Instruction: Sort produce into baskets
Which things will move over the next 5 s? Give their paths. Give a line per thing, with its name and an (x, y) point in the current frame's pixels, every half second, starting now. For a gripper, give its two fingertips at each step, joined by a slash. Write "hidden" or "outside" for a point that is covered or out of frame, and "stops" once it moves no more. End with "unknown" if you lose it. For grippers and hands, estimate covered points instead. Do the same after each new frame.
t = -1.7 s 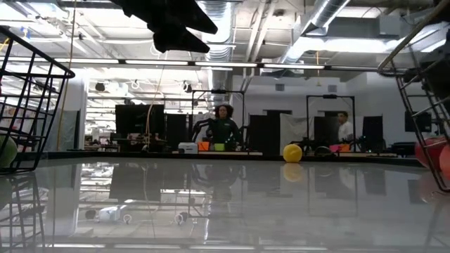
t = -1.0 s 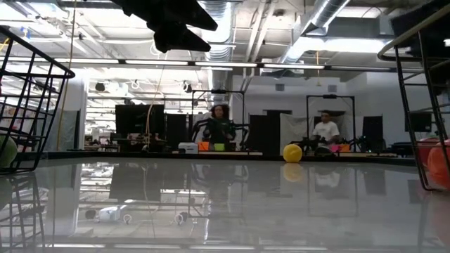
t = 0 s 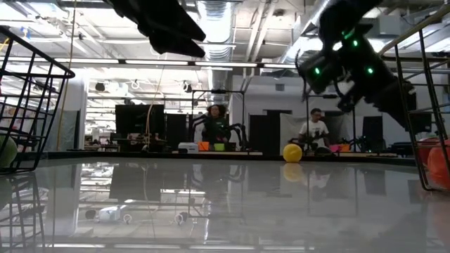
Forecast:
red apple: (430, 153) (426, 149) (422, 145) (403, 128) (324, 63) (271, 35) (161, 2) hidden hidden (0, 60) (0, 98)
robot's left gripper: (204, 55)/(205, 39) (202, 58)/(202, 44) (202, 58)/(202, 44) (204, 24)/(205, 7) outside outside outside outside outside outside outside
robot's right gripper: (421, 133)/(410, 125) outside/(435, 142) outside/(437, 144) (413, 132)/(404, 127) (327, 51)/(319, 72) (282, 16)/(265, 50) outside outside outside outside/(56, 12) (210, 50)/(215, 58)

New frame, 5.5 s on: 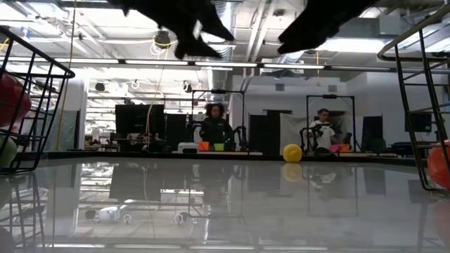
robot's left gripper: (223, 58)/(234, 43) (265, 98)/(278, 90) (279, 129)/(295, 122) (281, 130)/(298, 125) (267, 102)/(279, 101) (237, 85)/(247, 75) (234, 76)/(242, 68) stops
robot's right gripper: (278, 42)/(278, 54) (308, 20)/(305, 35) (308, 26)/(308, 39) (310, 28)/(309, 43) (315, 44)/(316, 56) (287, 104)/(304, 106) (284, 125)/(305, 123) (280, 134)/(303, 134) (278, 147)/(302, 146) (278, 149)/(302, 148) (276, 152)/(296, 149)

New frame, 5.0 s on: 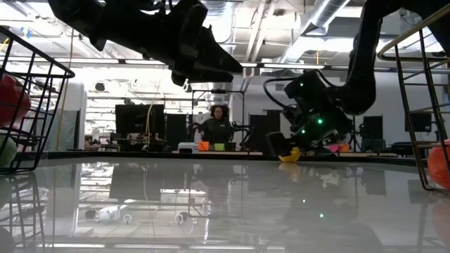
yellow lemon: (289, 153) (285, 154) (270, 114) (227, 51) (139, 18) (47, 6) (22, 16) (11, 32) hidden hidden hidden
robot's left gripper: (233, 78)/(241, 70) (232, 80)/(241, 72) (231, 64)/(239, 56) outside outside outside outside outside outside outside outside
robot's right gripper: (277, 153)/(295, 149) (274, 155)/(289, 152) (261, 118)/(269, 121) (235, 47)/(239, 62) outside/(139, 24) outside/(47, 8) outside/(43, 26) outside/(83, 38) (168, 57)/(175, 75) (337, 77)/(341, 89) outside

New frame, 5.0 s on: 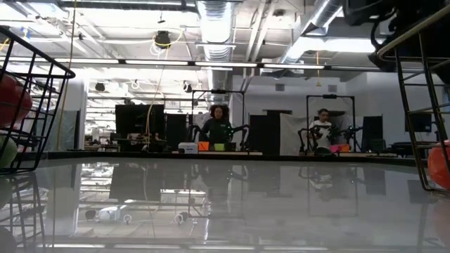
robot's left gripper: outside outside outside outside outside outside outside outside outside (180, 16)/(184, 1) (150, 20)/(152, 4)
robot's right gripper: outside outside outside outside outside outside outside outside (395, 15)/(373, 50) (389, 1)/(360, 28) outside/(376, 25)

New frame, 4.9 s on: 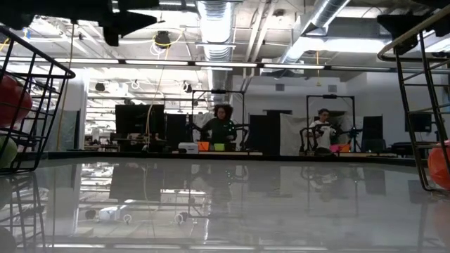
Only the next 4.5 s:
robot's left gripper: (157, 19)/(160, 4) (132, 27)/(128, 11) (123, 46)/(117, 31) (122, 46)/(115, 31) (120, 78)/(112, 73) stops
robot's right gripper: outside/(377, 22) (397, 2)/(369, 27) (386, 31)/(363, 52) (383, 43)/(361, 64) stops

